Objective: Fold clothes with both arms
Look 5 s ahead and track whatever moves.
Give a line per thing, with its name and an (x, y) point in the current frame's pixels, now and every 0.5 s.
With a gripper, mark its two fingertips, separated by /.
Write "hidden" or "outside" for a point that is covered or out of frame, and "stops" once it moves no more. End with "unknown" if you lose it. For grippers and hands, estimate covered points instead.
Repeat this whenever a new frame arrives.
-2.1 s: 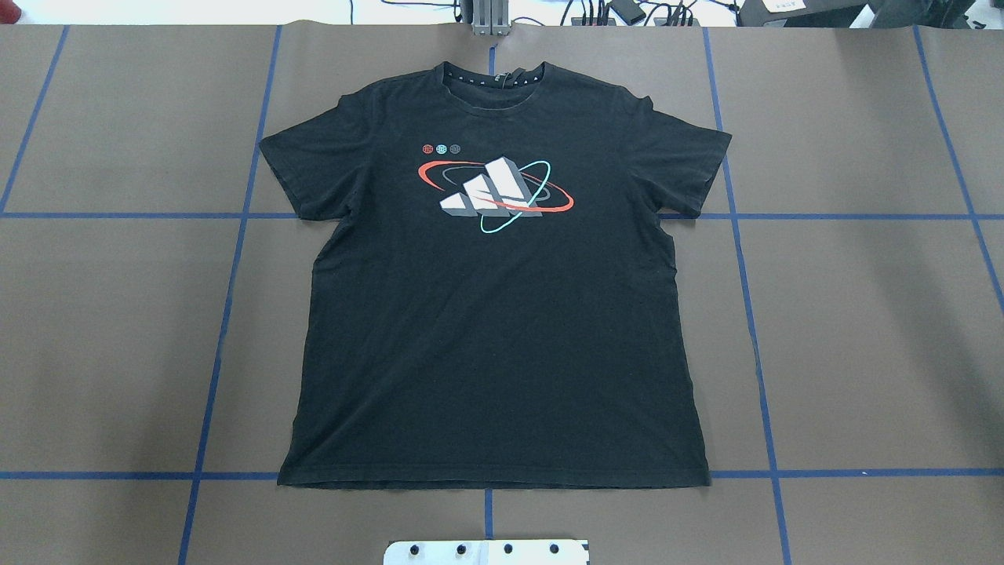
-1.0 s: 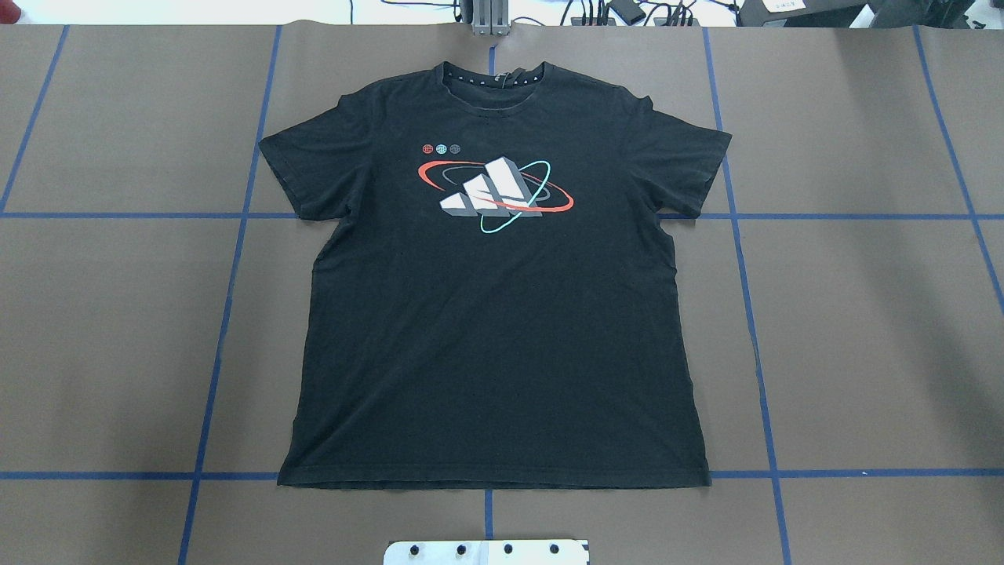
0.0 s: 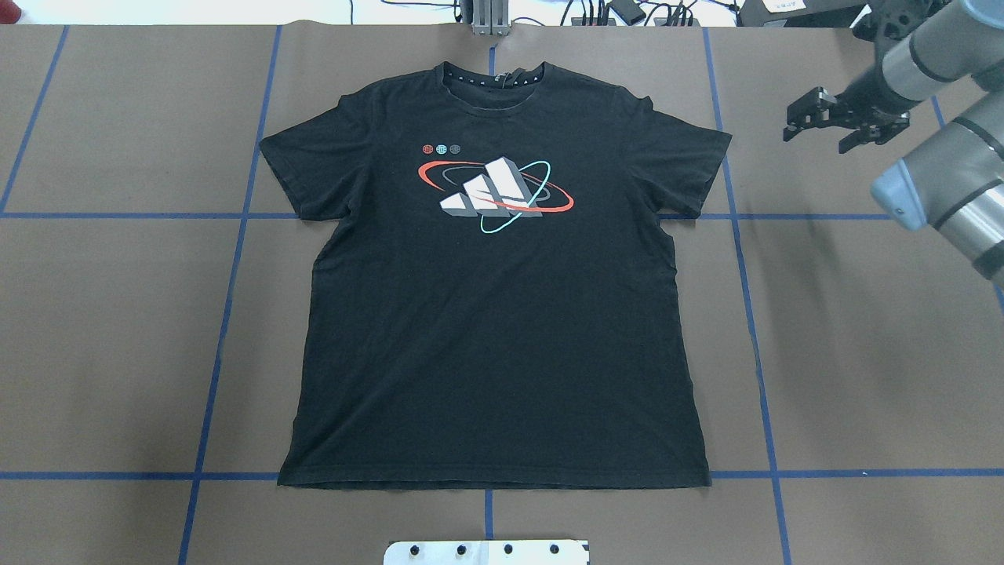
robot's right gripper: (790, 139)/(842, 149) (735, 118)/(783, 130) (715, 116)/(762, 126) (710, 124)/(753, 131) (710, 131)/(744, 137) (717, 133)/(732, 136) (709, 123)/(710, 123) (638, 140)/(638, 140) (568, 142)/(568, 143) (557, 146)/(557, 146) (538, 140)/(561, 149)

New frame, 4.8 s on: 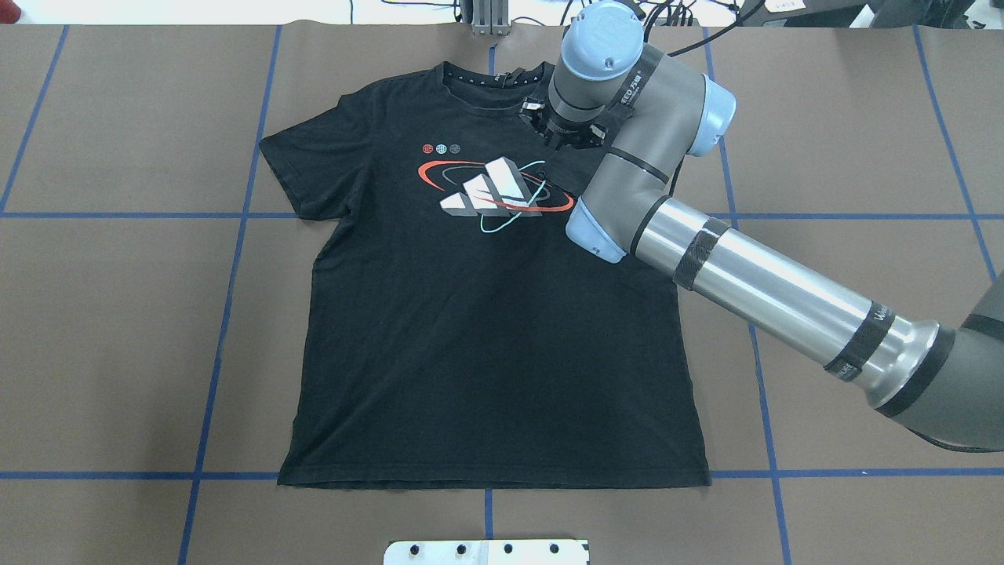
robot's left gripper: outside outside/(38, 153) (168, 135)/(213, 146) (233, 133)/(267, 144) (243, 135)/(271, 146) (253, 138)/(275, 146) (259, 138)/(275, 144) (271, 136)/(272, 136) (321, 128)/(321, 128) (394, 132)/(394, 132) (414, 115)/(415, 115)
robot's right gripper: (549, 143)/(557, 146) (523, 145)/(571, 164) (579, 192)/(633, 213) (617, 211)/(672, 232) (624, 213)/(679, 235) (625, 213)/(680, 234) (625, 213)/(680, 234) (625, 212)/(680, 233) (628, 207)/(684, 229) stops

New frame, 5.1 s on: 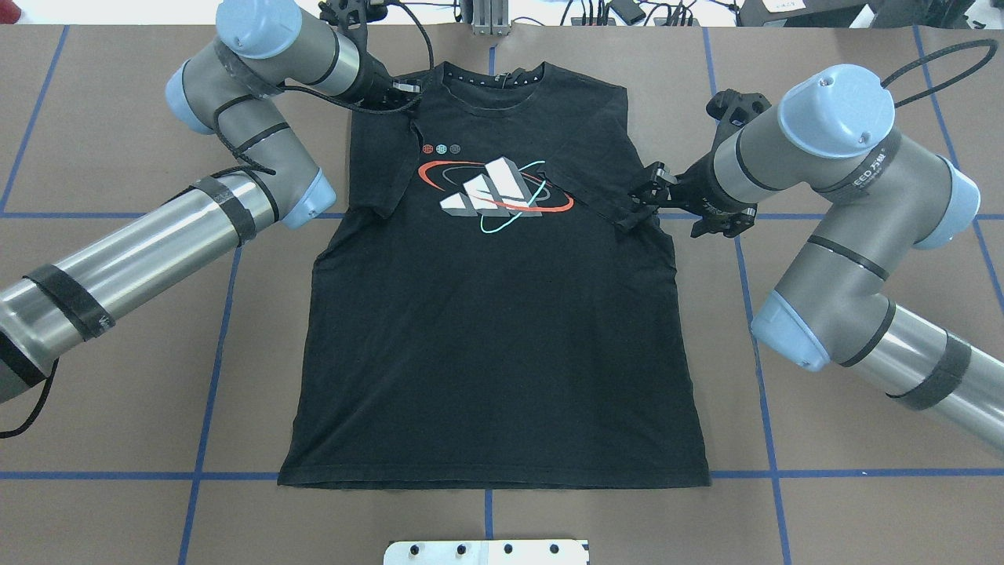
black printed T-shirt: (494, 289) (494, 289) (494, 289) (494, 289) (494, 289) (494, 289) (494, 289) (495, 290) (502, 301) (505, 307) (507, 309)
robot's left gripper: (416, 115)/(416, 115) (419, 118)/(431, 117) (379, 143)/(424, 136) (323, 180)/(365, 172) (309, 178)/(351, 169) (306, 174)/(348, 166) (289, 185)/(330, 176) (279, 194)/(321, 183) (248, 265)/(291, 239) (247, 407)/(294, 376) (255, 475)/(302, 448)
robot's right gripper: (636, 209)/(691, 231) (637, 208)/(692, 231) (633, 243)/(685, 274) (674, 361)/(726, 399) (678, 441)/(726, 481) (680, 463)/(724, 497) (692, 473)/(710, 487) (708, 484)/(708, 484) (716, 507)/(716, 507) (722, 518)/(722, 518) (723, 514)/(724, 514)

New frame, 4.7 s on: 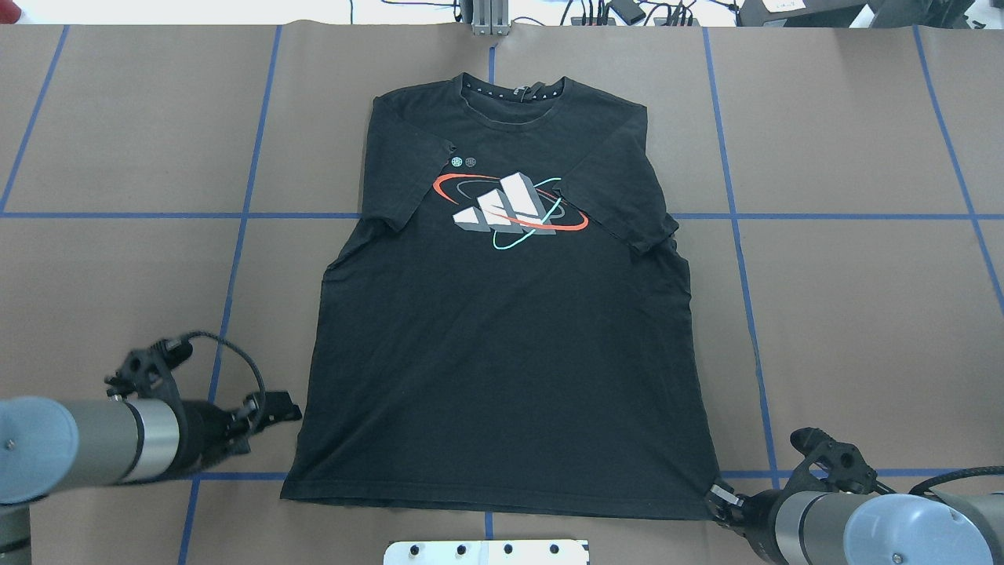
robot's left gripper: (249, 440)/(298, 410) (258, 488)/(302, 464) (264, 500)/(300, 482) (270, 503)/(299, 489) (272, 508)/(301, 494) (275, 510)/(300, 498) (280, 508)/(298, 500) (291, 499)/(291, 499) (296, 490)/(296, 490) (295, 494)/(295, 494) (305, 472)/(305, 472)
robot's right gripper: (722, 517)/(723, 517) (724, 513)/(724, 513) (729, 513)/(729, 513) (731, 515)/(732, 516) (731, 516)/(732, 516) (732, 516)/(732, 516) (734, 515)/(734, 516) (736, 516)/(737, 516) (743, 519)/(743, 519) (758, 526)/(758, 526) (764, 493)/(765, 494)

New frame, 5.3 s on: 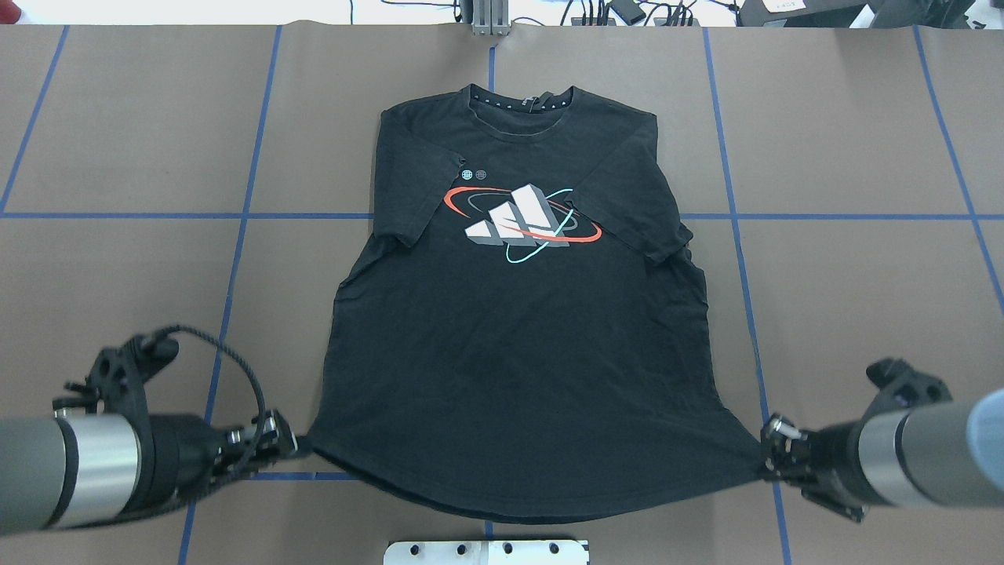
black printed T-shirt: (522, 311) (525, 265) (524, 229) (521, 208) (517, 200) stops
robot's left gripper: (312, 417)/(312, 417) (332, 290)/(332, 290) (321, 196)/(321, 196) (308, 149)/(308, 149) (321, 111)/(321, 111) (323, 107)/(323, 107) (313, 113)/(324, 106) (304, 109)/(338, 87) (311, 104)/(344, 81) stops
robot's right gripper: (765, 450)/(766, 451) (749, 324)/(750, 324) (745, 216)/(746, 217) (736, 150)/(736, 151) (706, 121)/(706, 121) (696, 123)/(696, 124) (680, 114)/(692, 122) (657, 102)/(698, 138) (680, 192)/(713, 240) (681, 239)/(712, 284) (681, 257)/(710, 297)

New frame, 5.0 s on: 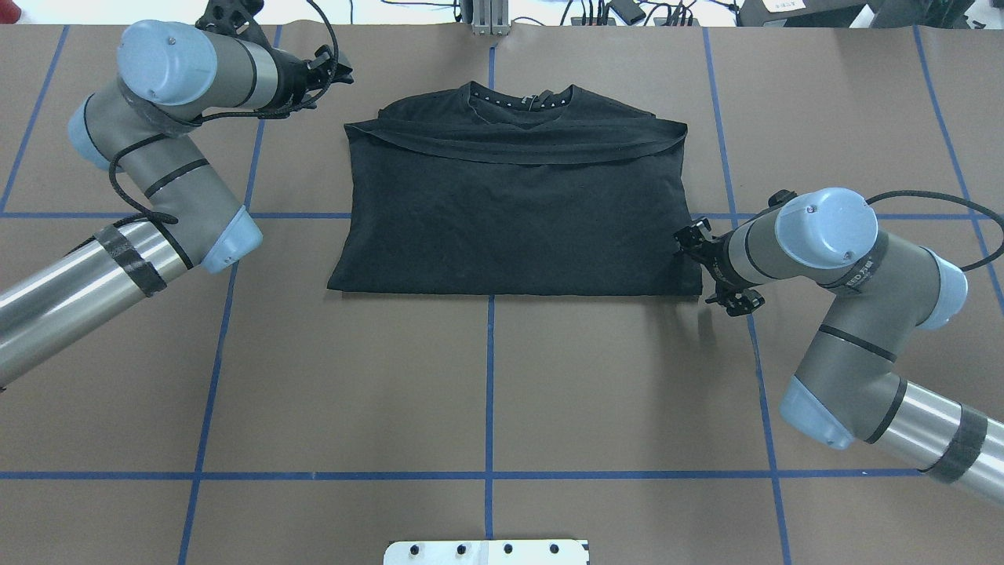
black printed T-shirt: (516, 196) (516, 196) (525, 203) (551, 247) (578, 312) (583, 322) (583, 322) (584, 322) (584, 322) (584, 322) (566, 311)
robot's left gripper: (314, 102)/(348, 79) (314, 102)/(348, 79) (315, 101)/(349, 78) (335, 103)/(371, 79) (349, 131)/(384, 103) (350, 196)/(385, 169) (352, 282)/(389, 261) (357, 304)/(391, 286) (359, 303)/(389, 288) (366, 298)/(380, 291) (369, 243)/(369, 243)
robot's right gripper: (681, 256)/(710, 297) (687, 274)/(698, 290) (699, 288)/(700, 289) (711, 382)/(712, 384) (680, 544)/outside (670, 512)/outside (637, 329)/(684, 384) (633, 276)/(676, 328) (636, 271)/(680, 324) stops

